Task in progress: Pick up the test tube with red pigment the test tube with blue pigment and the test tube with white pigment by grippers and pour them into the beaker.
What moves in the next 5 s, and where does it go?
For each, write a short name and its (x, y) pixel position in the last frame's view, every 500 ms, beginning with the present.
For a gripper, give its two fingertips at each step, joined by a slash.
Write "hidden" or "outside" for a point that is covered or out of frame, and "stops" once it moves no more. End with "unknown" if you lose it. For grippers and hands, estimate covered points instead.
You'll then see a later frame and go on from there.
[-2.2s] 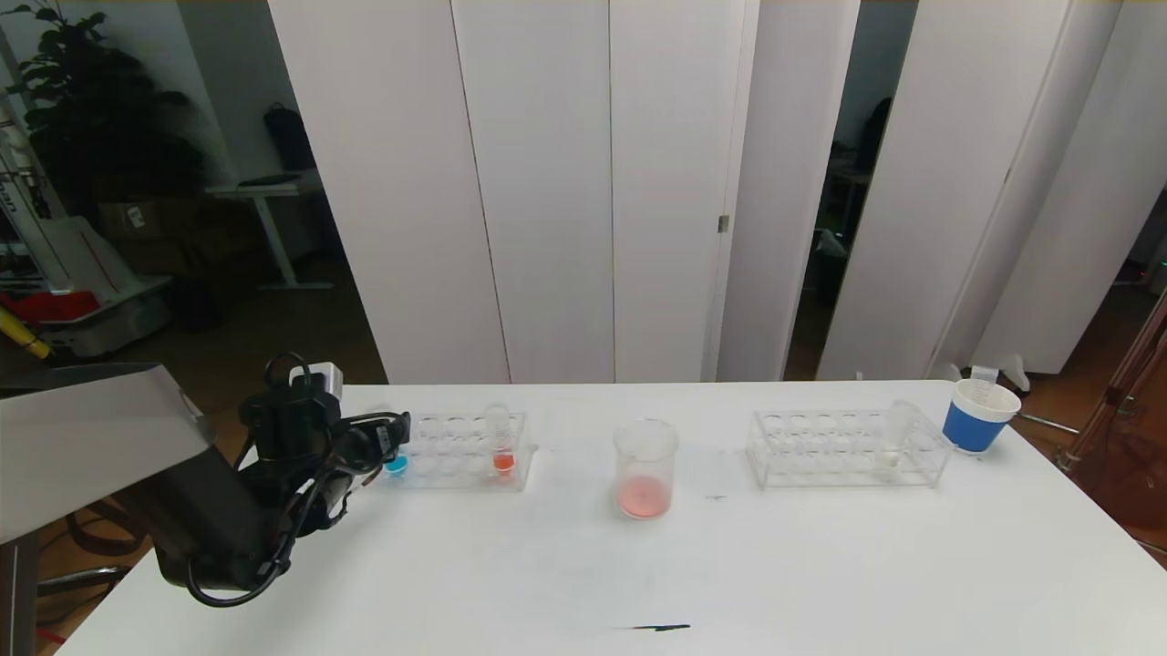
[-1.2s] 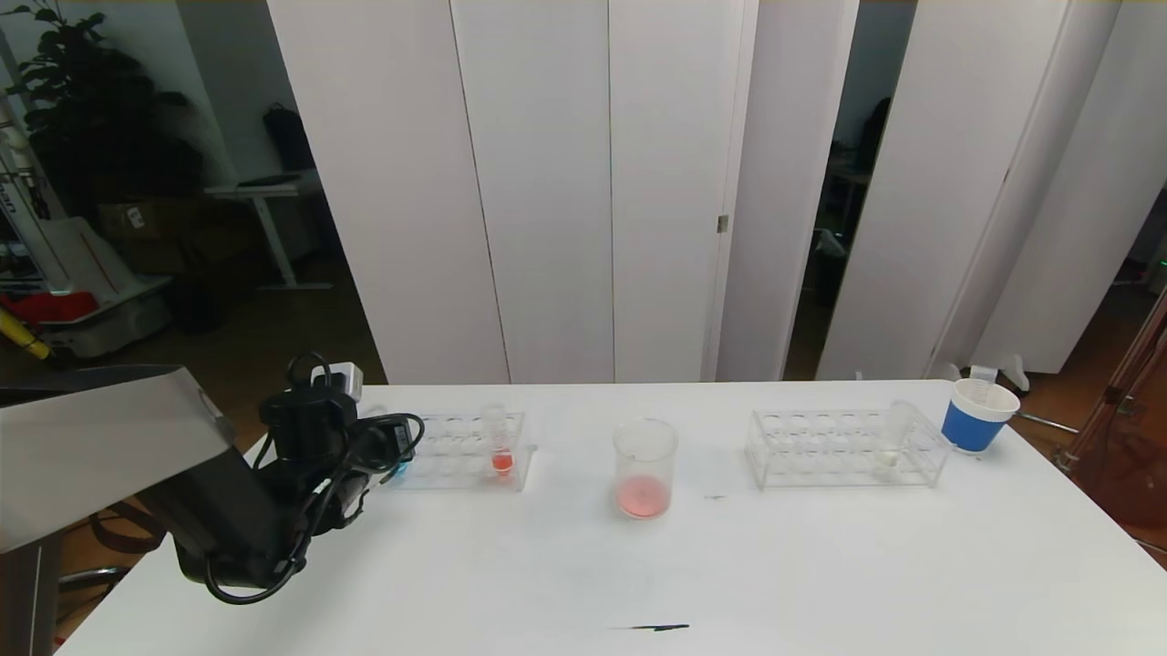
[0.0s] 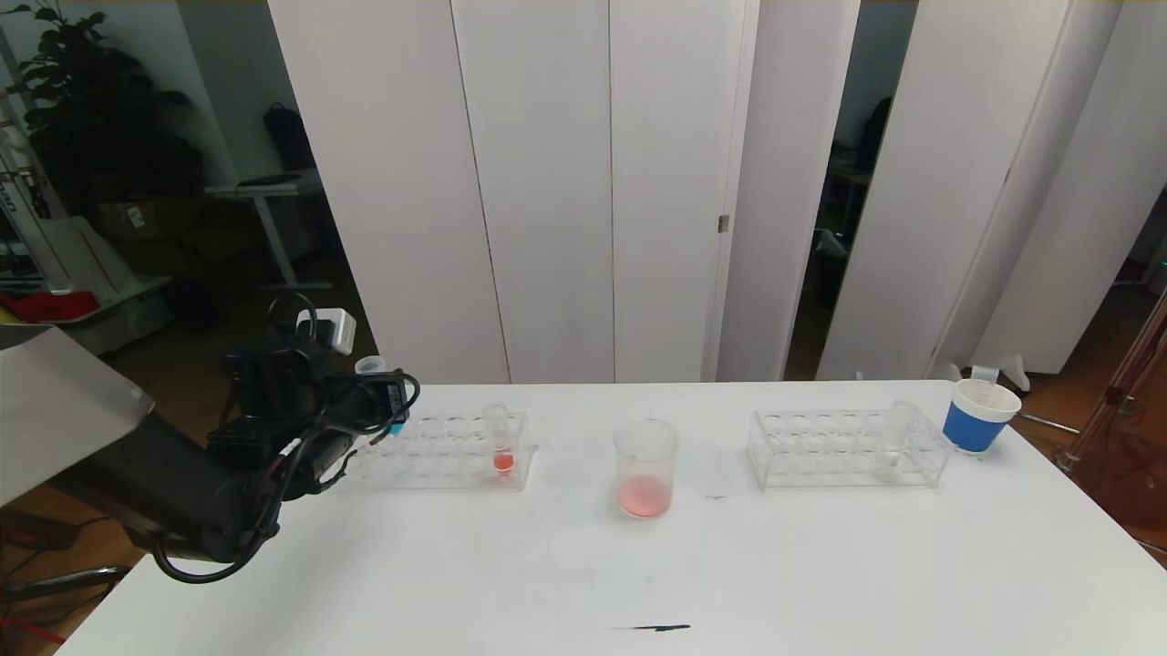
test tube with blue pigment: (383, 397) (371, 335) (419, 272) (516, 305) (586, 332) (612, 348) stops
black two-finger gripper: (365, 377)/(401, 374) (350, 314)/(394, 309) (401, 246)/(450, 241) (505, 286)/(552, 286) (582, 317)/(625, 324) (619, 330)/(654, 348) (648, 326)/(661, 356) (639, 326)/(648, 358) (637, 336)/(643, 365) stops

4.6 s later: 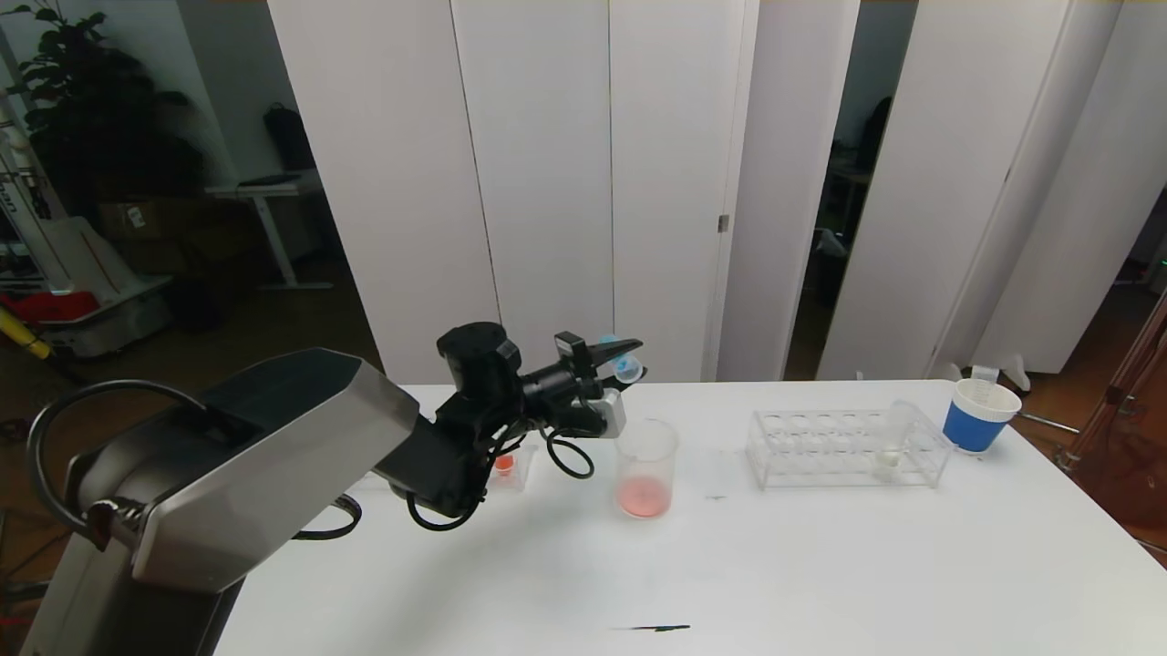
test tube with blue pigment: (616, 357) (620, 352) (622, 350) (630, 348) (628, 342) (627, 333) (622, 330) (622, 325) (611, 308) (583, 279) (543, 300)
black two-finger gripper: (642, 343)/(645, 372) (644, 337)/(647, 365) (645, 335)/(649, 363) (656, 335)/(658, 361) (653, 329)/(655, 354) (653, 322)/(655, 348) (648, 319)/(650, 344) (647, 313)/(651, 339) (633, 293)/(639, 320) (585, 259)/(602, 285) (536, 274)/(570, 281)

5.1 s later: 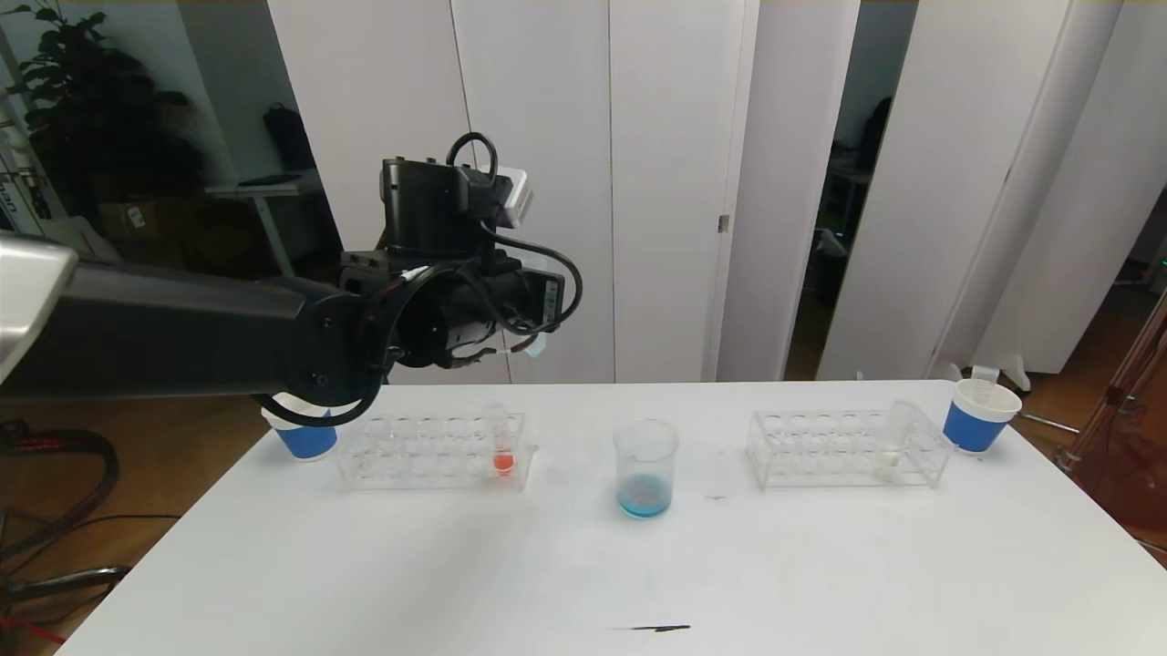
test tube with blue pigment: (532, 306) (476, 287) (313, 251) (211, 254) (238, 326) (274, 374) (290, 400) (295, 410) (299, 418) stops
black two-finger gripper: (523, 279)/(562, 281) (459, 248)/(496, 248) (294, 221)/(336, 219) (197, 240)/(244, 236) (223, 313)/(260, 307) (261, 360)/(295, 355) (274, 377)/(315, 373) (265, 372)/(323, 368) (246, 368)/(325, 364) (167, 387)/(284, 399) (113, 403)/(253, 428)

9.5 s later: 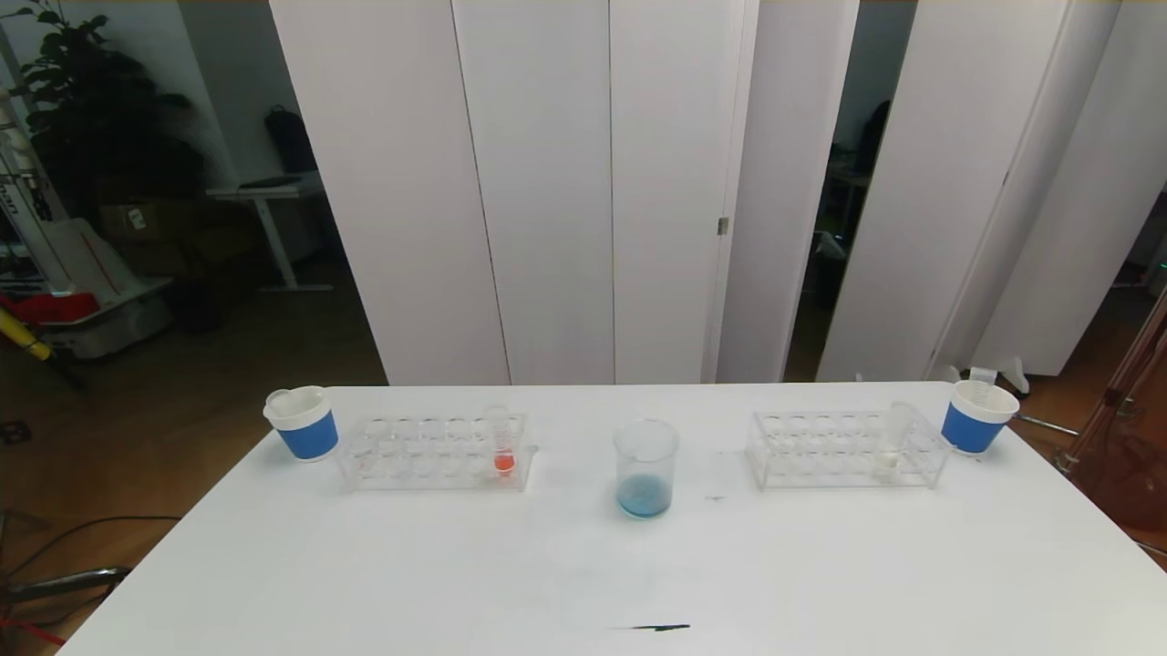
black two-finger gripper: outside outside outside outside outside (261, 379)/(379, 375) (303, 395)/(413, 394) (366, 418)/(464, 422) (416, 431)/(504, 438) (431, 421)/(512, 421) (449, 421)/(515, 415)

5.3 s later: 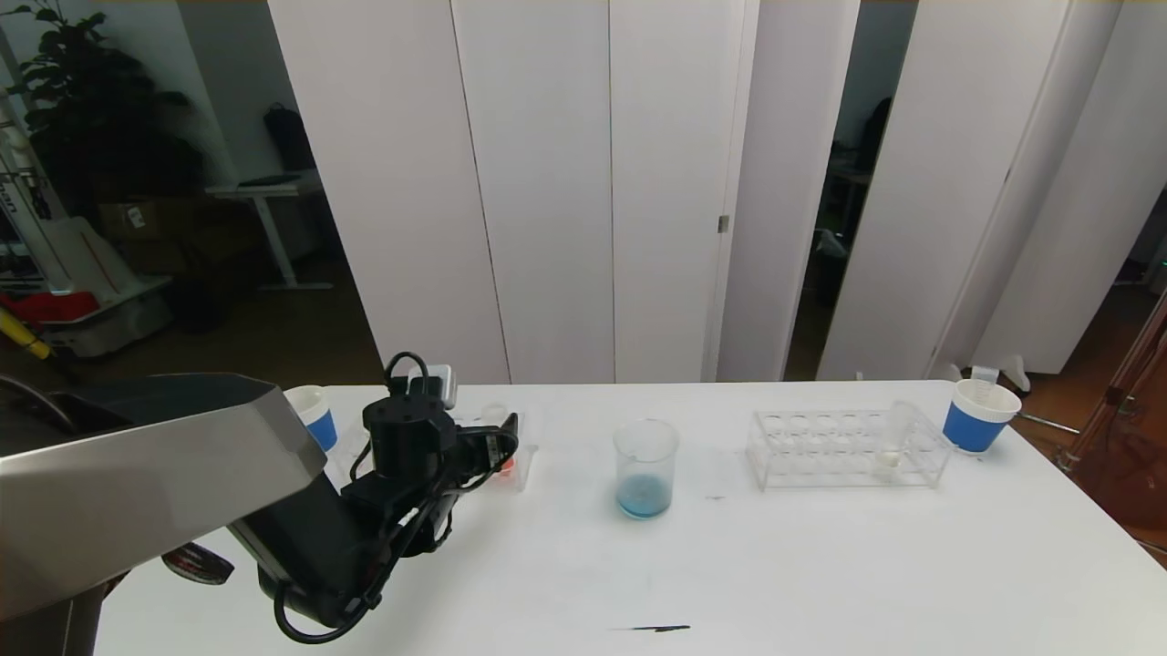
test tube with red pigment: (500, 441) (500, 441) (500, 441) (500, 441) (500, 441) (500, 441) (498, 436) (495, 424) (485, 396) (466, 343) (447, 290)
black two-finger gripper: (458, 421)/(516, 415) (464, 422)/(519, 419) (475, 423)/(521, 420) (484, 425)/(514, 423) (486, 425)/(514, 423) (488, 425)/(515, 422) (487, 420)/(515, 416) (481, 408)/(511, 404) (468, 378)/(502, 374) (445, 320)/(484, 316) (421, 262)/(467, 259)

